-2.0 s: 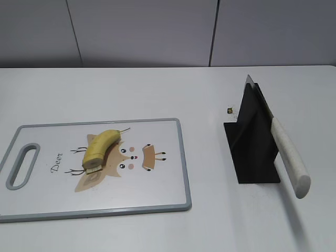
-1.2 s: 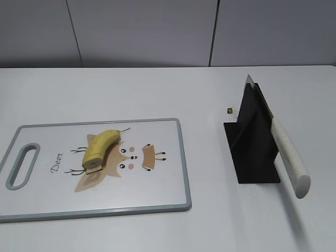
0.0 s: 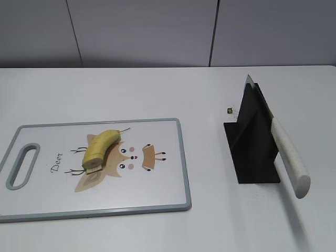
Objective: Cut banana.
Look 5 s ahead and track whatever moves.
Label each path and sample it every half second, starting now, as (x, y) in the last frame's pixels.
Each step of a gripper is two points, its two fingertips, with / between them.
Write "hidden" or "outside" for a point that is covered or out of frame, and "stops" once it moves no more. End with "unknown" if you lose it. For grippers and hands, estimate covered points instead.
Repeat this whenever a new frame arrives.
white-handled knife: (279, 139) (279, 139) (279, 139) (279, 139) (279, 139) (279, 139) (279, 139) (279, 138) (283, 129) (288, 103) (264, 79)
robot's right gripper: outside outside outside (318, 162)/outside (275, 169)/(318, 164) (268, 167)/(309, 164) (271, 177)/(303, 174) (283, 177)/(295, 176) (285, 165)/(297, 165) (297, 142)/(310, 143) (293, 96)/(304, 92)

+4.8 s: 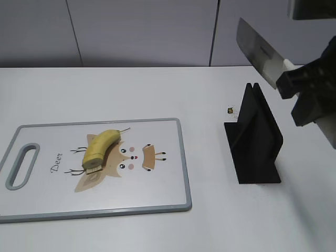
white-handled knife: (290, 84) (235, 73) (183, 71) (139, 98) (119, 98) (112, 99) (112, 106) (114, 120) (114, 128) (117, 134) (118, 135)
robot's left gripper: outside outside outside outside (45, 82)/(43, 114) (53, 94)/(51, 116) (55, 106)/(55, 107) (58, 134)/(58, 134) (63, 144)/(63, 144) (66, 150)/(66, 151) (67, 153)/(67, 153)
robot's right gripper: (302, 122)/(315, 121) (270, 81)/(278, 76) (227, 93)/(229, 86) (197, 106)/(196, 99) (181, 103)/(179, 96) (170, 110)/(169, 104) (169, 109)/(169, 102) (167, 127)/(167, 121) (165, 134)/(165, 127) (165, 135)/(165, 128) (166, 136)/(166, 129)

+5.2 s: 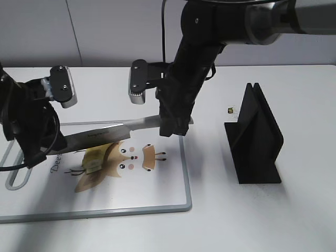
white-handled knife: (117, 133) (118, 137) (120, 145) (120, 144) (117, 133) (110, 111) (103, 89) (110, 83) (132, 72) (172, 63) (220, 61)
robot's left gripper: (66, 149)/(66, 149) (68, 153)/(68, 153) (73, 167)/(73, 167) (73, 166)/(73, 166) (68, 159)/(68, 159) (56, 131)/(56, 131) (38, 106)/(38, 110) (35, 58)/(48, 94) outside/(20, 43) outside outside
robot's right gripper: (165, 132)/(165, 125) (165, 138)/(165, 131) (167, 151)/(167, 144) (166, 145)/(166, 138) (164, 135)/(164, 128) (165, 109)/(165, 101) (165, 95)/(165, 86) (168, 91)/(168, 84) (171, 87)/(174, 82) (196, 84)/(202, 79) (226, 106)/(235, 103)

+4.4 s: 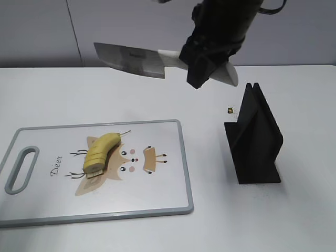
white-handled knife: (166, 64) (214, 61) (262, 59) (303, 59) (316, 68) (293, 89) (284, 106) (277, 123) (275, 128) stops
robot's right gripper: (193, 84)/(199, 80) (223, 106)/(232, 102) (276, 78)/(288, 77) (327, 105)/outside (330, 115)/outside (301, 124)/(313, 124) (287, 139)/(299, 139) (282, 152)/(293, 151) (272, 153)/(301, 151) (271, 133)/(316, 124) outside

